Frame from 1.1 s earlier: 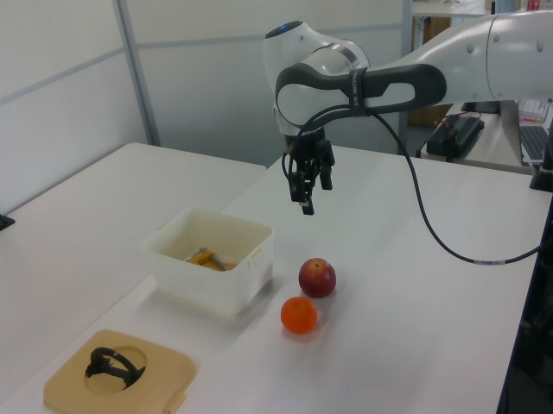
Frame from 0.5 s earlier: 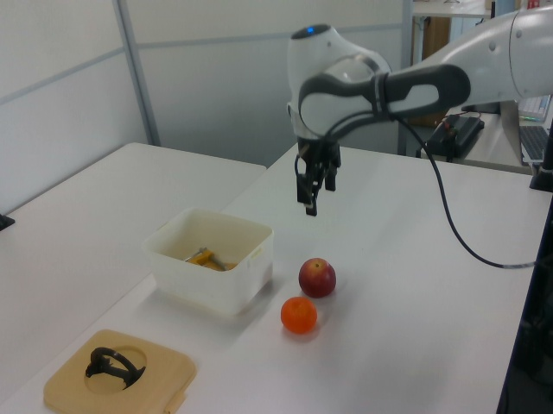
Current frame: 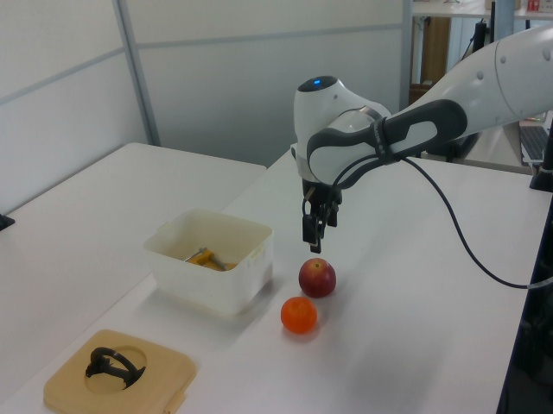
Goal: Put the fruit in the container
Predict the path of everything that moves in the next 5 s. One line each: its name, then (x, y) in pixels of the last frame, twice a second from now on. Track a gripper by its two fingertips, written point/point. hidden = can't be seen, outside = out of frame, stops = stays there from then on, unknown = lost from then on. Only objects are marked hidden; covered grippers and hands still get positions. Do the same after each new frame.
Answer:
red apple: (317, 278) (317, 278) (317, 276) (307, 262) (274, 223) (250, 226) (247, 260) stops
gripper: (332, 226)/(317, 250) (321, 256)/(308, 282) (324, 262)/(315, 287) (319, 249)/(308, 272) (286, 208)/(268, 224) (264, 213)/(242, 227) (266, 213)/(240, 229) (290, 250)/(270, 274) (300, 280)/(285, 309) (305, 297)/(294, 329) (304, 303)/(296, 330)

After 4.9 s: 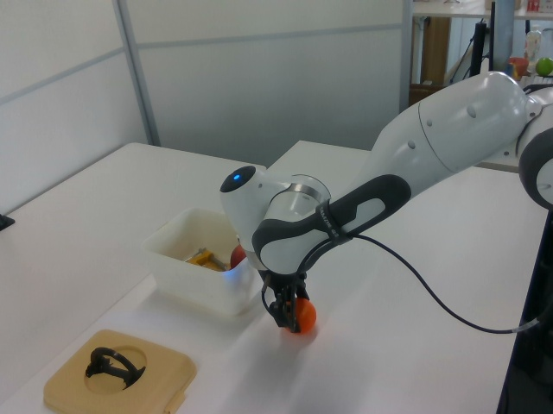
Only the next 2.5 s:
orange: (298, 316) (277, 290) (251, 254) (237, 244) hidden hidden
gripper: (305, 303)/(297, 331) (284, 279)/(274, 304) (256, 235)/(238, 254) (245, 231)/(224, 248) (266, 226)/(241, 246) (298, 218)/(278, 242)

